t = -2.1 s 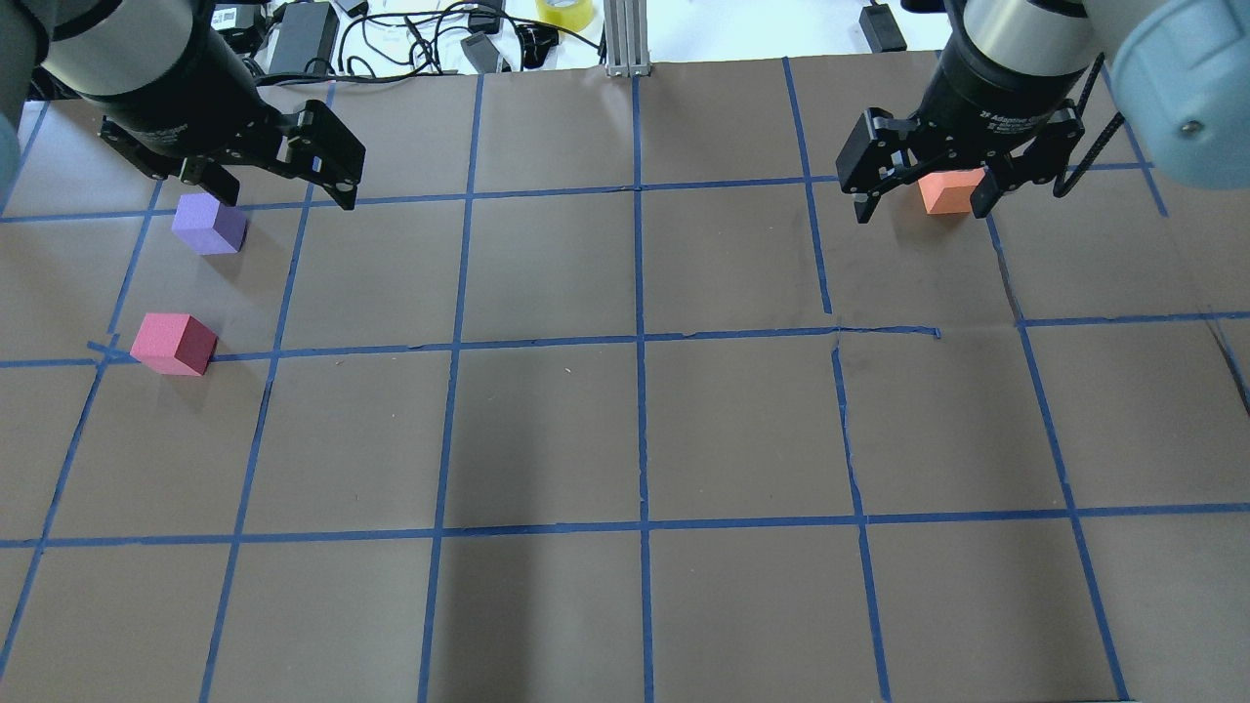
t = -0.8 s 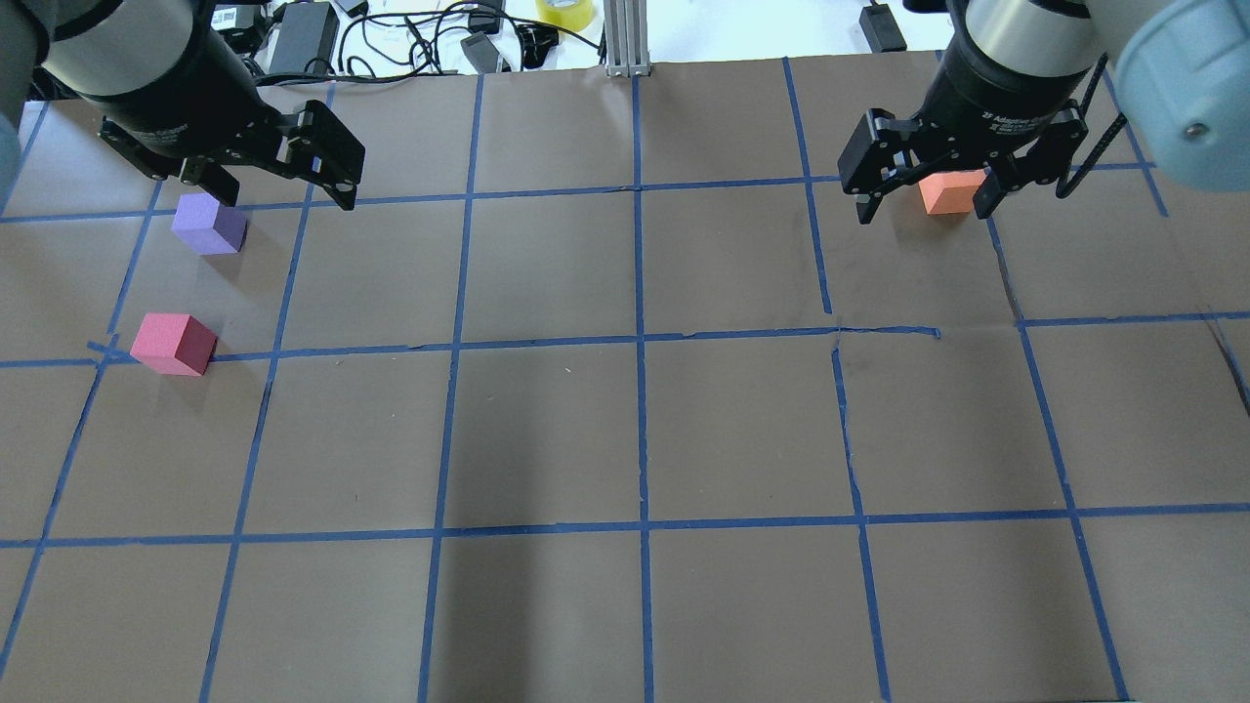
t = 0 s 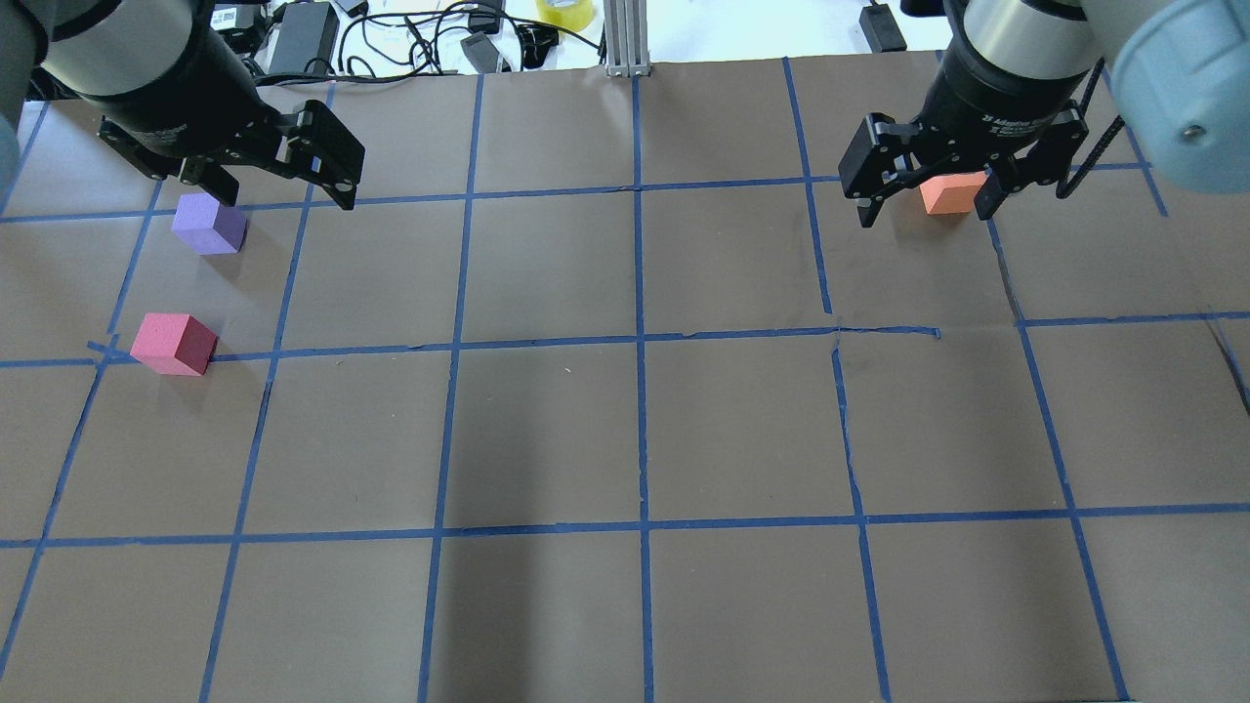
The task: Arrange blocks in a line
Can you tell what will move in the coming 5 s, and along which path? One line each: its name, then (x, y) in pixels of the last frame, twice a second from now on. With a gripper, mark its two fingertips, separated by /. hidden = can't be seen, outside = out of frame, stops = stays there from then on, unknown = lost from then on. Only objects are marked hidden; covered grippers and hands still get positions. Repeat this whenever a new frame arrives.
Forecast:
orange block: (953, 184) (953, 184) (953, 184) (953, 184) (953, 184) (953, 184) (952, 184) (952, 185) (950, 181) (900, 176) (805, 181)
robot's right gripper: (868, 217)/(975, 211) (864, 217)/(969, 209) (879, 212)/(977, 204) (930, 174)/(1010, 156) (931, 169)/(1002, 154) (928, 170)/(995, 161) (924, 170)/(988, 161) (921, 182)/(985, 173) (929, 184)/(970, 178) (896, 162)/(937, 156) (756, 183)/(798, 184)

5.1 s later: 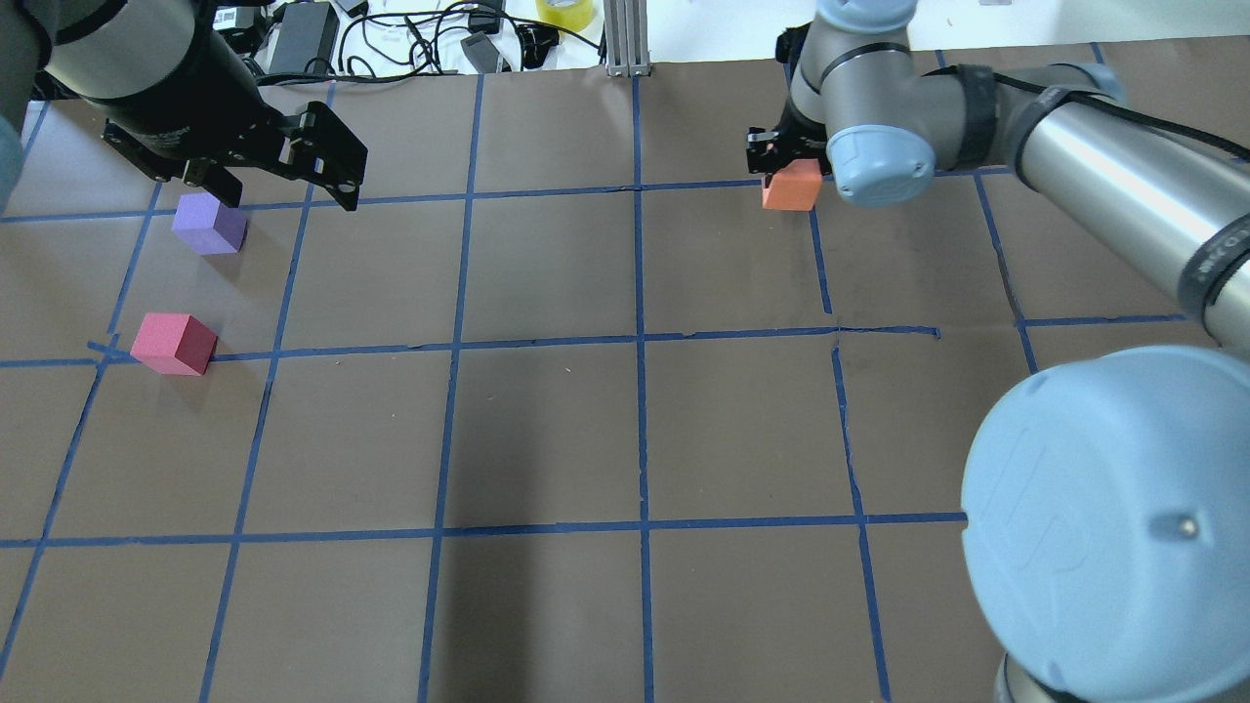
orange block: (791, 182) (672, 230) (609, 268) (606, 273) (609, 273) (609, 273) (609, 273) (609, 273) (609, 273) (565, 256) (508, 234)
robot's left gripper: (242, 198)/(349, 199) (235, 214)/(342, 214) (236, 240)/(341, 238) (237, 238)/(341, 233) (243, 242)/(347, 229) (243, 225)/(346, 218) (332, 204)/(422, 188) (496, 212)/(570, 197) (563, 242)/(630, 233) (576, 264)/(636, 256) (574, 262)/(609, 261)
robot's right gripper: (735, 190)/(777, 191) (625, 238)/(665, 241) (592, 268)/(632, 270) (590, 272)/(640, 274) (588, 254)/(657, 257) (652, 190)/(732, 194) (825, 165)/(917, 159) (894, 184)/(986, 173) (898, 168)/(991, 156) (904, 163)/(1001, 151) (906, 155)/(1004, 141)

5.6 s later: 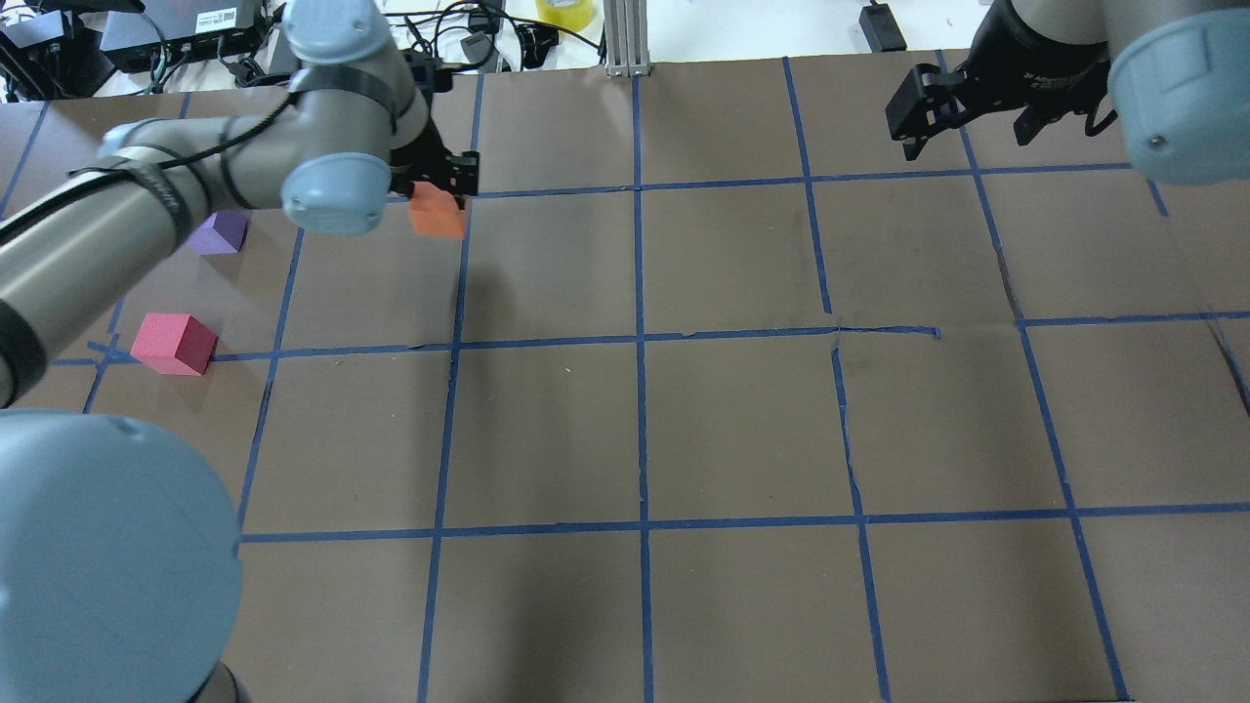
orange block: (437, 207) (269, 220) (156, 238) (162, 259) (177, 274) (185, 285) stops
robot's left gripper: (392, 195)/(429, 196) (210, 201)/(248, 198) (133, 235)/(168, 232) (149, 259)/(181, 255) (164, 273)/(194, 270) (173, 284)/(204, 281) (161, 284)/(207, 280) (121, 248)/(183, 243) (137, 174)/(227, 163) (279, 196)/(385, 194) (285, 185)/(393, 176)
robot's right gripper: (913, 150)/(1017, 136) (875, 172)/(977, 157) (863, 204)/(963, 190) (865, 210)/(966, 195) (866, 223)/(967, 208) (869, 227)/(971, 213) (873, 229)/(976, 214) (887, 231)/(991, 213) stops

